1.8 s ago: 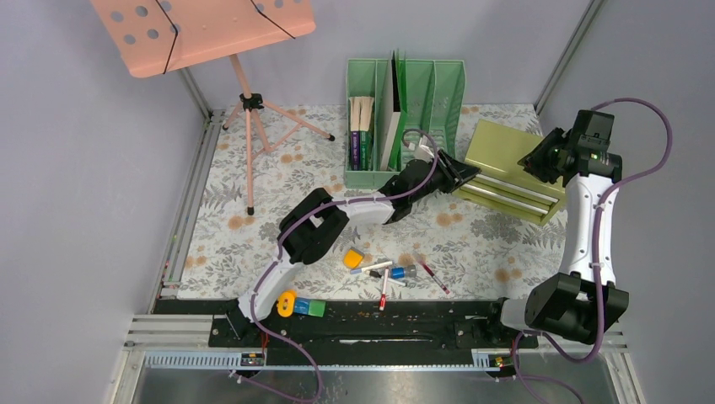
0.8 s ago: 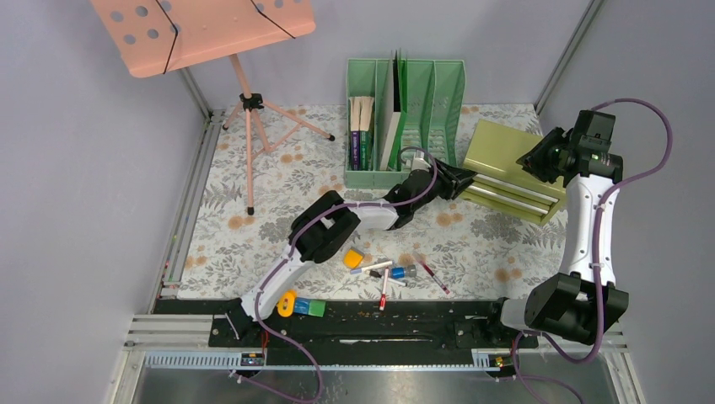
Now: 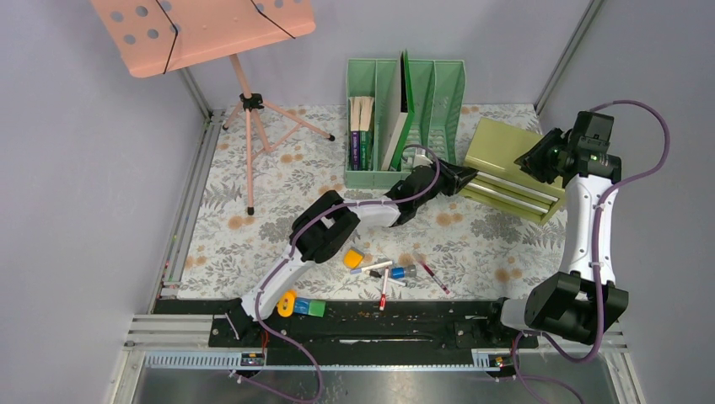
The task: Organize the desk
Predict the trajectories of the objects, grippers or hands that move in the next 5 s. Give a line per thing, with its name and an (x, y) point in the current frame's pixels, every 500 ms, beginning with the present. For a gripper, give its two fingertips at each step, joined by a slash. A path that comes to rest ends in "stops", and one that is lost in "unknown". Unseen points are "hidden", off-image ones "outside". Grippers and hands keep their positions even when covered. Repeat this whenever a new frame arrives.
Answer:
olive green drawer with silver handle: (516, 173) (515, 175) (512, 182) (509, 188) stops
robot's left gripper: (474, 171)/(474, 169) (471, 175)/(472, 173) (465, 188)/(466, 186) (458, 195)/(460, 192) (442, 204)/(455, 186) (403, 200)/(417, 184) (322, 202)/(343, 189) (280, 223)/(310, 215) (290, 232)/(320, 228) (302, 215)/(327, 213) (297, 221)/(323, 218)
robot's right gripper: (517, 161)/(522, 167) (511, 164)/(516, 170) (510, 164)/(515, 170) (508, 166)/(513, 172) (508, 165)/(513, 171) (505, 163)/(510, 169) (481, 175)/(486, 180) (450, 208)/(457, 211) (438, 236)/(457, 240) (412, 250)/(441, 251) (377, 256)/(406, 247)

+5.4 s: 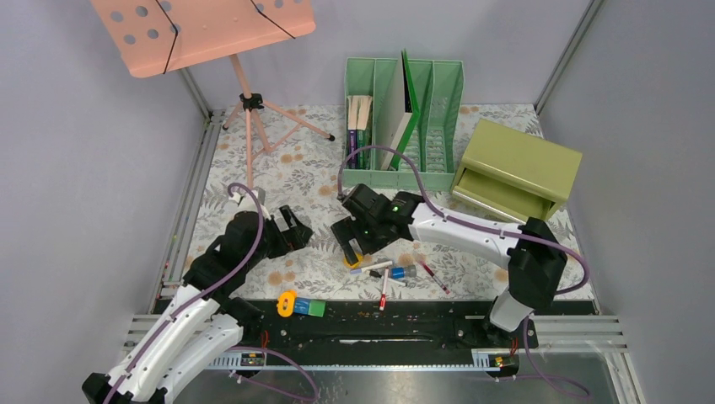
yellow and grey eraser: (353, 258) (353, 258) (353, 258) (353, 257) (352, 257) (352, 254) (366, 244) (401, 228) (442, 220) (474, 194) hidden
robot's left gripper: (282, 239)/(310, 230) (270, 249)/(299, 237) (260, 246)/(288, 234) (258, 247)/(284, 234) (260, 248)/(287, 234) (262, 250)/(288, 236) (274, 250)/(301, 237) (305, 255)/(327, 242) (337, 255)/(363, 246) (342, 243)/(374, 245) (338, 242)/(370, 244)
robot's right gripper: (349, 260)/(377, 245) (344, 267)/(368, 248) (350, 266)/(367, 247) (350, 269)/(365, 252) (345, 264)/(357, 250) (344, 263)/(357, 250) (351, 245)/(367, 235) (389, 232)/(406, 228) (428, 222)/(446, 223) (467, 184)/(488, 190) (480, 176)/(501, 182)

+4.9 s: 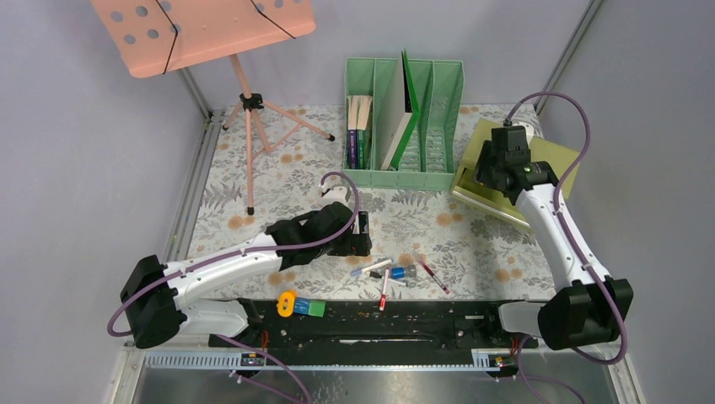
robot's left gripper: (338, 242)/(370, 244) (338, 243)/(370, 244) (339, 240)/(370, 242) (338, 235)/(368, 238) (338, 238)/(368, 240) (338, 244)/(368, 246) (329, 252)/(360, 251) (318, 263)/(348, 258) stops
robot's right gripper: (480, 176)/(501, 182) (477, 183)/(497, 189) (474, 184)/(499, 191) (471, 180)/(502, 189) (460, 198)/(489, 208) (442, 232)/(470, 243) (406, 265)/(435, 265) (394, 274)/(424, 268) (389, 274)/(418, 267) (391, 273)/(415, 266) (388, 271)/(411, 264)

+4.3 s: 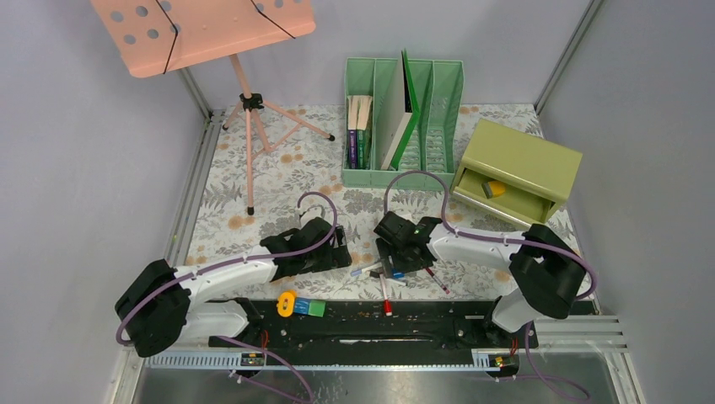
blue and grey eraser: (403, 272) (403, 270) (403, 268) (403, 266) (421, 246) (439, 226) hidden (488, 183) (489, 185) (487, 190) (488, 192)
robot's left gripper: (320, 265)/(350, 259) (320, 266)/(349, 260) (320, 264)/(350, 258) (319, 264)/(349, 259) (317, 265)/(347, 259) (317, 265)/(346, 259) (317, 265)/(346, 259) (316, 266)/(346, 260) (322, 261)/(350, 256) (331, 255)/(355, 252) (333, 254)/(357, 251)
robot's right gripper: (390, 274)/(416, 267) (388, 271)/(412, 264) (390, 270)/(410, 264) (393, 266)/(413, 259) (407, 251)/(427, 245) (429, 224)/(451, 222) (457, 198)/(480, 199) (477, 177)/(501, 183) (481, 177)/(503, 184) (480, 185)/(502, 191) (481, 188)/(503, 195)

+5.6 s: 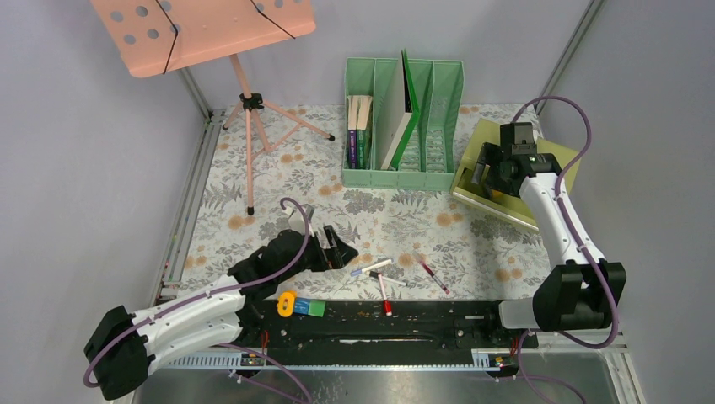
olive green drawer with silver handle: (508, 191) (508, 191) (508, 191) (509, 190) (511, 186) (512, 182) (513, 179) stops
robot's right gripper: (478, 182)/(509, 192) (473, 186)/(502, 195) (464, 214)/(488, 223) (475, 213)/(497, 222) (487, 207)/(508, 217) (491, 196)/(512, 207) (492, 185)/(512, 198) (491, 180)/(511, 193) (488, 175)/(513, 196) (466, 180)/(490, 197) (456, 199)/(473, 220)

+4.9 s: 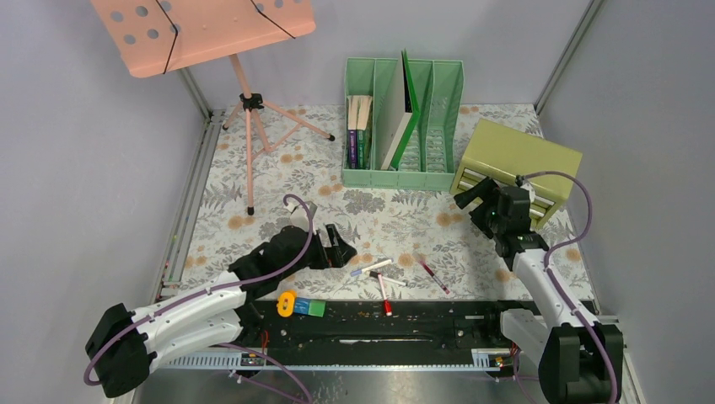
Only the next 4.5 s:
robot's left gripper: (330, 251)/(355, 250) (327, 251)/(351, 251) (326, 254)/(350, 253) (326, 254)/(351, 253) (327, 254)/(351, 253) (327, 254)/(351, 253) (325, 251)/(348, 251) (325, 253)/(349, 253) (353, 250)/(378, 254) (392, 230)/(417, 238)
robot's right gripper: (456, 196)/(475, 216) (464, 204)/(473, 226) (476, 199)/(474, 218) (481, 188)/(479, 202) (486, 183)/(484, 193) (487, 184)/(486, 190) (488, 186)/(488, 187) (484, 193)/(484, 193) (488, 183)/(488, 183) (527, 166)/(552, 189)

